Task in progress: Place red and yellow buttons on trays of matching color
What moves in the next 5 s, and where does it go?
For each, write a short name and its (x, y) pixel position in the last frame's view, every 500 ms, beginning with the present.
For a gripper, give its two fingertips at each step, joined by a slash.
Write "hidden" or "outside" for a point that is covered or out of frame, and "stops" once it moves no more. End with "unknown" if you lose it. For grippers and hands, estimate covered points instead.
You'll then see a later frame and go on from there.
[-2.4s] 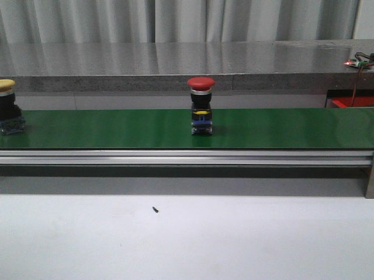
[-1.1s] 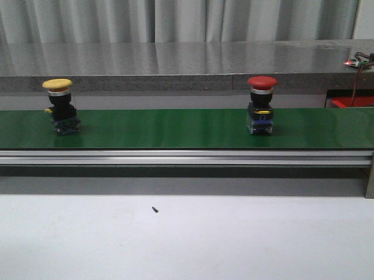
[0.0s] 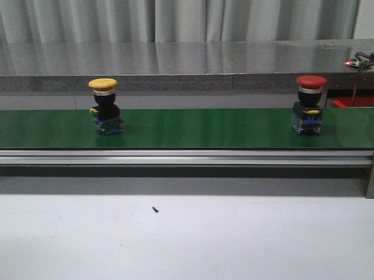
red push button: (309, 105) (331, 104) (353, 104) hidden hidden hidden hidden hidden hidden hidden hidden
yellow push button: (106, 106) (126, 106) (150, 106) (172, 106) (193, 106) (215, 106) (236, 106) (257, 106) (276, 106) (292, 105) (311, 105)
robot's right gripper: outside (341, 54)/outside (334, 87)/(366, 89) (341, 74)/(363, 75) outside outside outside outside outside outside outside

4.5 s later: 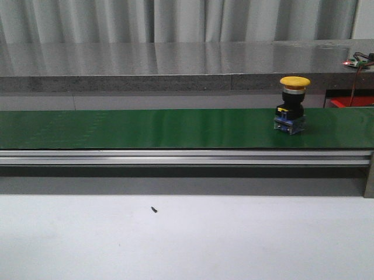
yellow push button: (292, 105) (311, 105) (331, 105) (349, 105) (365, 105) (373, 95) hidden hidden hidden hidden hidden
robot's right gripper: outside outside (350, 30)/outside (338, 81)/outside (349, 89)/(370, 90) (363, 73)/outside outside outside stops

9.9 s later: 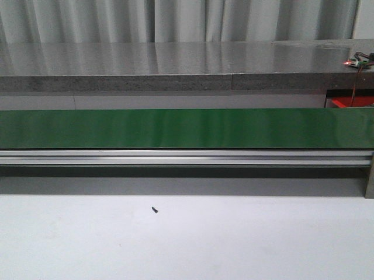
yellow push button: hidden hidden hidden hidden hidden hidden hidden hidden hidden (8, 108) (26, 108)

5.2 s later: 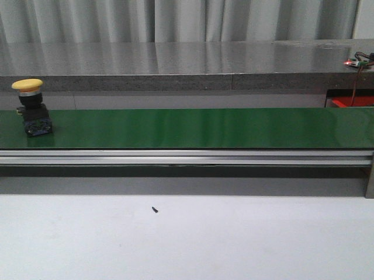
yellow push button: (33, 108) (54, 108) (76, 108) (98, 108) (119, 108) (141, 107) (162, 107) (184, 107) (206, 107) (228, 107) (250, 107)
yellow push button: hidden hidden hidden hidden hidden hidden hidden (1, 109) (15, 107) (31, 105) (51, 105)

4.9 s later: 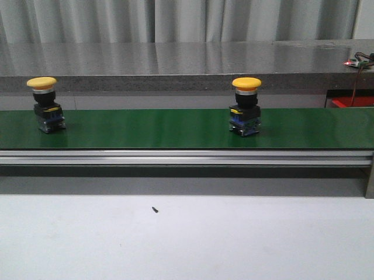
yellow push button: (245, 107) (270, 107) (294, 106) (313, 105) (327, 101) hidden hidden hidden hidden hidden hidden
yellow push button: (47, 105) (69, 105) (90, 104) (111, 104) (131, 104) (151, 104) (172, 104) (194, 104) (217, 104) (238, 104) (259, 103)
robot's right gripper: outside outside (296, 43)/(336, 51) (305, 88)/(344, 87) (317, 87)/(339, 87) outside outside outside outside outside outside

